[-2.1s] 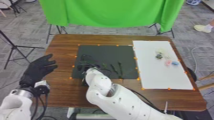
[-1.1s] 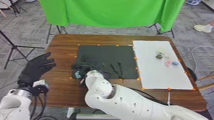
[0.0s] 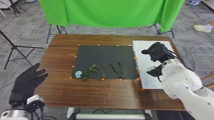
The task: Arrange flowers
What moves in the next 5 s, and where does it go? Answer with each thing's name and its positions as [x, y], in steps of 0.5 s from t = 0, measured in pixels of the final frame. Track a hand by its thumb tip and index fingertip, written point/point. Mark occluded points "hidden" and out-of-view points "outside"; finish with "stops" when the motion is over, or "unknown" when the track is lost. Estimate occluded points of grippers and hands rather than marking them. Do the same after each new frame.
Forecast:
pink flower head: hidden hidden hidden hidden hidden hidden hidden [159, 61] [141, 61] [121, 61] [108, 60]
left: [39, 64]/[45, 70] [43, 65]/[48, 71] [44, 65]/[49, 71] [44, 65]/[50, 71] [45, 64]/[50, 70] [45, 63]/[50, 70] [45, 63]/[51, 70] [46, 63]/[51, 70] [43, 64]/[48, 70] [41, 63]/[46, 70] [41, 59]/[46, 66]
right: [142, 52]/[151, 59] [160, 60]/[167, 65] [165, 61]/[170, 65] [164, 61]/[169, 63] [163, 65]/[167, 64] [163, 66]/[166, 64] [162, 66]/[164, 63] [161, 65]/[162, 62] [144, 64]/[144, 61] [124, 64]/[124, 61] [110, 63]/[111, 60]

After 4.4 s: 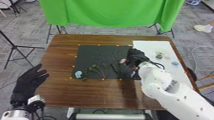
pink flower head: [124, 61] [111, 61] [97, 60] [87, 60] [87, 61] [88, 63] stops
left: [41, 64]/[46, 71] [41, 60]/[46, 66] [42, 55]/[47, 62] [42, 52]/[47, 59] [40, 53]/[46, 60] [39, 54]/[45, 61] [38, 56]/[44, 63] [37, 62]/[43, 69] [39, 63]/[44, 70] [40, 63]/[45, 70] [41, 64]/[46, 70]
right: [126, 64]/[127, 61] [113, 63]/[113, 60] [99, 62]/[100, 60] [88, 62]/[89, 59] [84, 61]/[88, 60] [81, 60]/[87, 60] [85, 58]/[93, 58] [117, 47]/[127, 49] [140, 53]/[148, 54] [162, 58]/[169, 59] [171, 63]/[177, 62]

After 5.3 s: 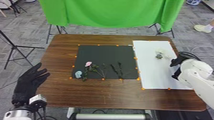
left: [41, 63]/[46, 70] [41, 63]/[46, 70] [41, 63]/[47, 70] [40, 63]/[46, 70] [39, 63]/[45, 70] [40, 61]/[45, 68] [41, 59]/[47, 66] [42, 58]/[48, 65] [43, 58]/[48, 65] stops
right: [171, 66]/[176, 64] [174, 68]/[175, 64] [175, 63]/[177, 61] [140, 60]/[143, 58] [109, 59]/[112, 58] [93, 67]/[96, 65] [93, 67]/[96, 66] [93, 67]/[96, 66] [92, 68]/[96, 67] [92, 67]/[96, 66] [92, 66]/[98, 64]

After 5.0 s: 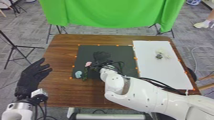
left: [44, 59]/[49, 65] [43, 61]/[49, 67] [43, 63]/[48, 69] [43, 64]/[48, 71] [45, 64]/[50, 70] [45, 63]/[51, 70] [46, 62]/[51, 69] stops
right: [92, 66]/[98, 64] [105, 62]/[110, 61] [118, 57]/[123, 58] [136, 55]/[140, 56] [154, 55]/[158, 56] [158, 57]/[162, 56] [156, 59]/[160, 57] [153, 60]/[156, 58] [146, 57]/[148, 55] [121, 50]/[124, 50] [102, 58]/[106, 57]

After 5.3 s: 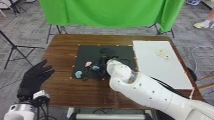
right: [100, 62]/[103, 62] [99, 62]/[103, 61] [100, 63]/[103, 62] [100, 64]/[104, 62] [99, 60]/[104, 59] [113, 55]/[118, 56] [147, 56]/[152, 57] [163, 56]/[167, 56] [162, 59]/[166, 58] [162, 62]/[165, 59] [161, 63]/[164, 60]

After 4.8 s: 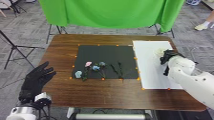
right: [162, 63]/[165, 60] [160, 62]/[162, 59] [154, 58]/[156, 58] [143, 56]/[146, 57] [126, 58]/[129, 59] [113, 60]/[116, 60] [112, 62]/[116, 61] [112, 64]/[116, 64] [112, 61]/[117, 62] [125, 55]/[130, 57] [151, 50]/[155, 50]

